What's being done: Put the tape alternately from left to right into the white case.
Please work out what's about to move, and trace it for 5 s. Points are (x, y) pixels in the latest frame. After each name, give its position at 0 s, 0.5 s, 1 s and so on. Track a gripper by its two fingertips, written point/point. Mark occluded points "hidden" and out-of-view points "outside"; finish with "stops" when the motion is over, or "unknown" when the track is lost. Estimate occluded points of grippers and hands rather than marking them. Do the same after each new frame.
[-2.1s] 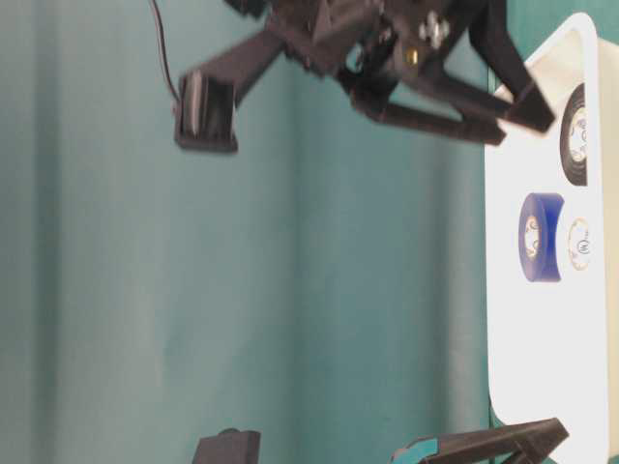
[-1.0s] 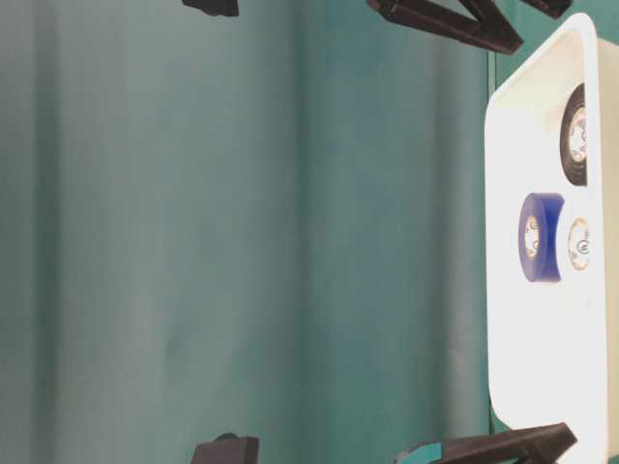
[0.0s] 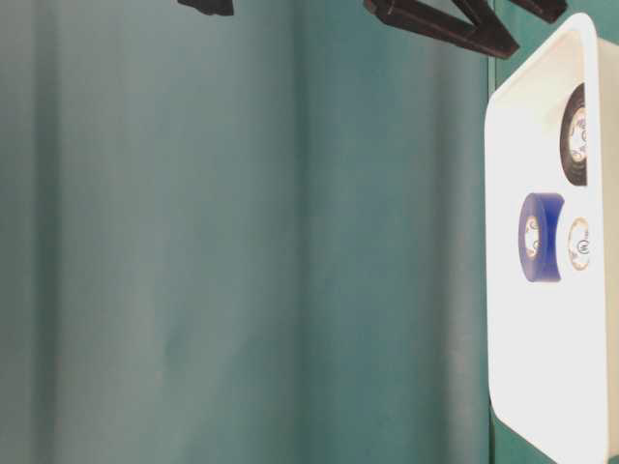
yellow tape roll: hidden hidden hidden hidden hidden hidden (605, 398) (562, 375) (506, 358) (505, 353) (511, 344)
robot's left gripper: outside outside outside outside outside outside outside (515, 351)/(527, 353) (469, 353)/(478, 350) (479, 354)/(488, 350) (476, 347)/(491, 339)
robot's right gripper: (543, 19)/(503, 55) (544, 18)/(504, 54) (545, 18)/(505, 54) (553, 10)/(512, 48) (554, 9)/(513, 47) (557, 7)/(514, 45) (564, 0)/(520, 39) outside/(523, 37) outside/(521, 40) outside/(522, 38) outside/(526, 34)

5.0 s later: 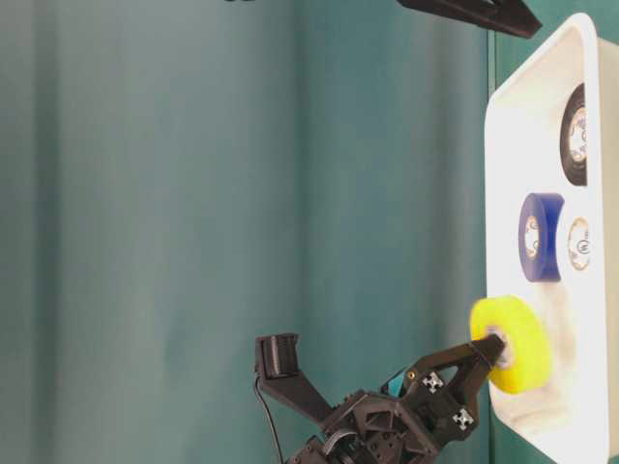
yellow tape roll: (511, 344) (554, 332) stops
robot's left gripper: (476, 347)/(491, 339) (466, 352)/(501, 334) (457, 355)/(491, 339) (456, 346)/(503, 359) (493, 353)/(564, 409) (500, 359)/(572, 417) stops
robot's right gripper: outside/(526, 34) outside/(527, 34) outside/(526, 34) outside/(526, 35) outside/(526, 34) outside/(532, 25) outside outside outside outside outside

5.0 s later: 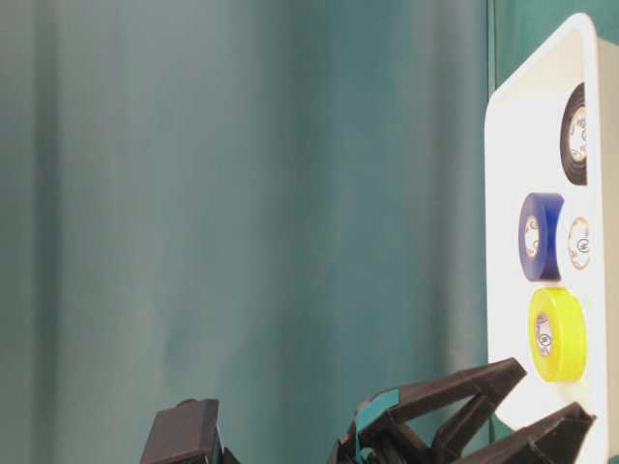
teal tape roll: hidden hidden hidden (582, 26) (537, 79) (525, 109) (513, 140) (511, 149) (539, 149) (546, 149) (546, 149)
robot's right gripper: outside outside outside (544, 45)/(540, 49) (500, 99)/(497, 99) (489, 133)/(486, 132) (488, 155)/(485, 153) (491, 157)/(488, 155) (508, 160)/(481, 137) (518, 156)/(484, 132) (522, 103)/(480, 103)

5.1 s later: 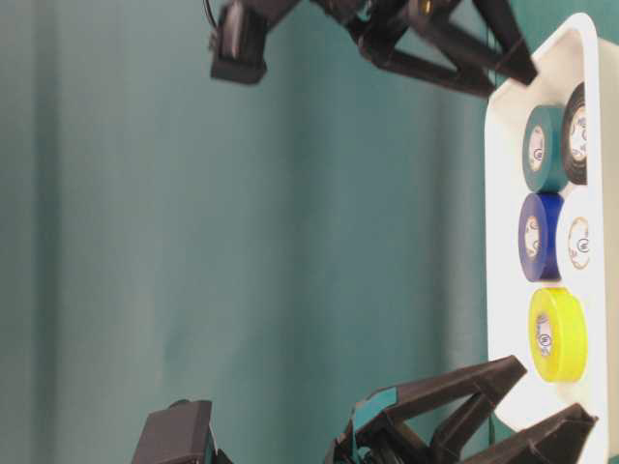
red tape roll: hidden hidden hidden hidden hidden hidden hidden hidden hidden (578, 349) (553, 353)
robot's left gripper: (501, 357)/(575, 419) (500, 356)/(573, 416) (554, 298)/(617, 321) outside outside outside outside outside outside (567, 329)/(576, 322) (524, 361)/(529, 353)
robot's right gripper: (531, 81)/(485, 90) (552, 18)/(497, 50) (553, 17)/(498, 50) (562, 7)/(505, 42) outside/(515, 33) outside/(521, 26) stops

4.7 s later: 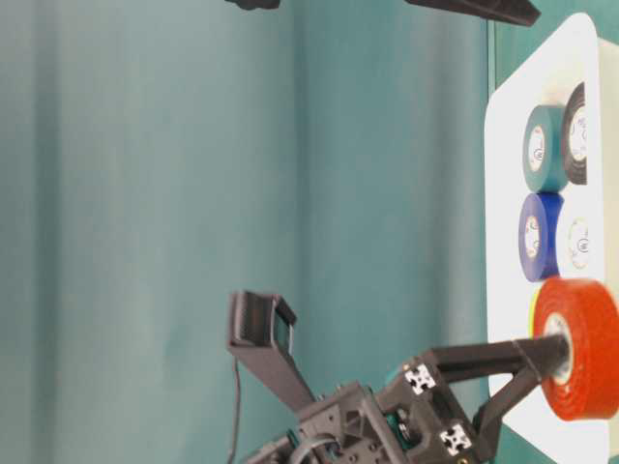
red tape roll: (578, 349) (537, 356) (565, 370) (589, 367) stops
robot's left gripper: (543, 350)/(549, 343) (509, 363)/(513, 354) (516, 381)/(527, 364) (512, 385)/(533, 358) (520, 363)/(549, 351) (540, 351)/(580, 357) (559, 340)/(612, 356) (536, 359)/(590, 389) (499, 377)/(543, 413) (457, 406)/(493, 453) (451, 434)/outside
robot's right gripper: outside/(524, 25) outside/(524, 25) outside/(524, 26) outside/(524, 25) outside/(524, 26) outside/(521, 33) outside/(529, 30) outside/(493, 17) outside outside outside

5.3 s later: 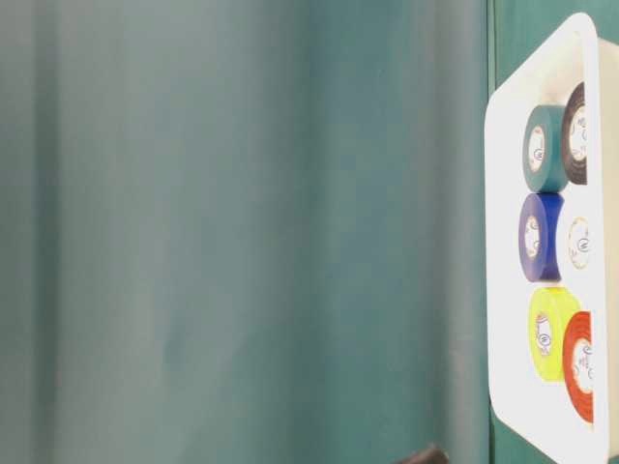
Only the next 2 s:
robot's left gripper: (429, 452)/outside outside outside outside outside

